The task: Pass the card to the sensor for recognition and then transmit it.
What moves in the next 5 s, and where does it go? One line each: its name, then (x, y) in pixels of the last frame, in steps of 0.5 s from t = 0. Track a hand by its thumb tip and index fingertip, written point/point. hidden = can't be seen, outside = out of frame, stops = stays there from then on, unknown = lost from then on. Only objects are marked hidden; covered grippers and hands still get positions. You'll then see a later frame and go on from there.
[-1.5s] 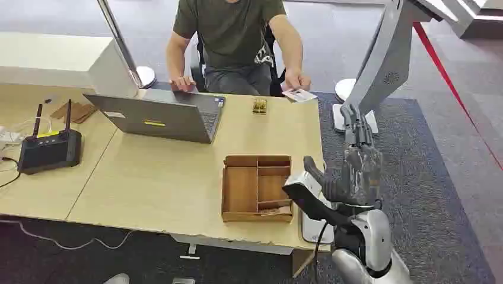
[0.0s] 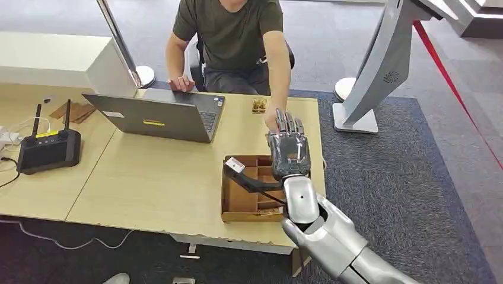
white ID card: (277, 137) (297, 157) (316, 177) (336, 198) (339, 211) (331, 216) (318, 198) (303, 174) (287, 154) (267, 145) (259, 145)
robot hand: (270, 137)/(278, 110) (290, 155)/(300, 135) (310, 173)/(321, 160) (331, 191)/(343, 184) (333, 205)/(346, 199) (326, 209)/(338, 203) (311, 192)/(323, 184) (295, 169)/(307, 159) (278, 149)/(290, 137) (258, 141)/(268, 127) (252, 141)/(260, 129)
human hand on the right: (272, 132)/(277, 135) (272, 125)/(278, 130) (272, 118)/(279, 124) (273, 111)/(280, 119) (273, 111)/(280, 119) (273, 111)/(280, 119) (273, 111)/(280, 119) (273, 111)/(280, 119) (268, 109)/(276, 120) (245, 103)/(257, 121) (238, 118)/(245, 140)

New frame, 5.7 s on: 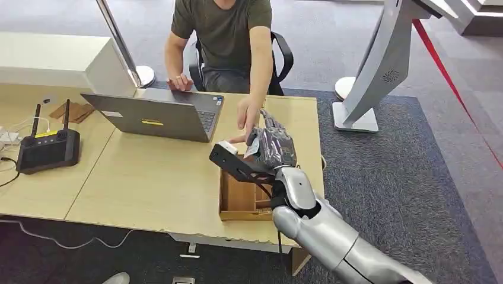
white ID card: (255, 146) (249, 139) (268, 114) (278, 102) stops
robot hand: (248, 142)/(256, 129) (248, 152)/(251, 124) (250, 171)/(250, 128) (254, 192)/(254, 137) (258, 218)/(254, 162) (261, 233)/(252, 182) (263, 233)/(255, 186) (263, 228)/(258, 184) (263, 226)/(259, 184) (266, 224)/(263, 181) (272, 222)/(271, 179)
human hand on the right: (240, 128)/(231, 141) (239, 123)/(241, 137) (264, 105)/(269, 112) (278, 95)/(285, 97) (273, 104)/(279, 111) (270, 110)/(276, 122) stops

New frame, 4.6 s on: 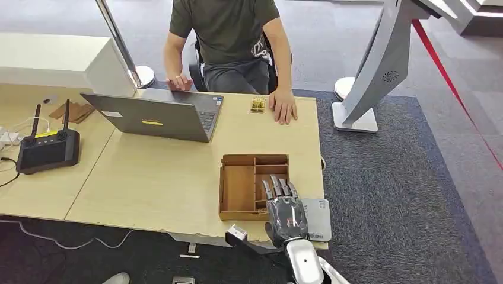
small tan card: (270, 212) (270, 212) (270, 212) (269, 211) (268, 210) (268, 209) (267, 208) (266, 202) (282, 177) (286, 177) (287, 178)
robot hand: (267, 224)/(264, 181) (273, 222)/(273, 179) (270, 222)/(268, 179) (269, 219)/(267, 185) (268, 215)/(267, 192) (268, 213)/(266, 196) (268, 212)/(266, 197) (267, 206)/(266, 190) (284, 180)/(283, 166) (288, 177)/(288, 163) (289, 179)/(290, 163)

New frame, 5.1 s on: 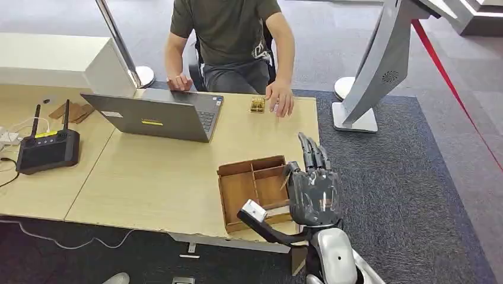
small tan card: (288, 178) (262, 147) (251, 151) stops
robot hand: (289, 179)/(290, 163) (265, 147)/(257, 139) (255, 150)/(250, 139) (254, 153)/(249, 142) stops
human hand on the right: (266, 98)/(271, 111) (258, 98)/(263, 109) (236, 114)/(243, 127) (239, 128)/(249, 136) (241, 137)/(252, 141) stops

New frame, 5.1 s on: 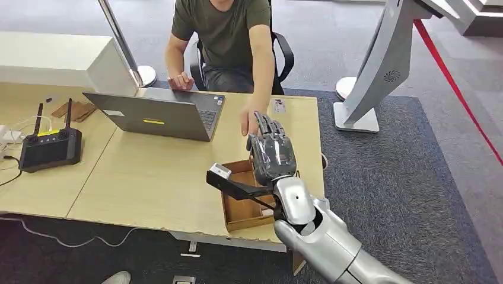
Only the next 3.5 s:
small tan card: (253, 154) (253, 154) hidden hidden hidden (265, 99) (259, 99) (259, 102)
robot hand: (254, 155)/(248, 144) (254, 155)/(248, 144) (253, 156)/(250, 138) (252, 158)/(250, 130) (252, 160)/(250, 122) (251, 162)/(251, 115) (251, 162)/(250, 115) (355, 180)/(385, 162)
human hand on the right: (244, 134)/(253, 141) (244, 134)/(253, 141) (244, 134)/(253, 140) (249, 124)/(258, 129) (255, 110)/(263, 115) (262, 97)/(269, 102) (258, 93)/(263, 100) (259, 94)/(264, 102)

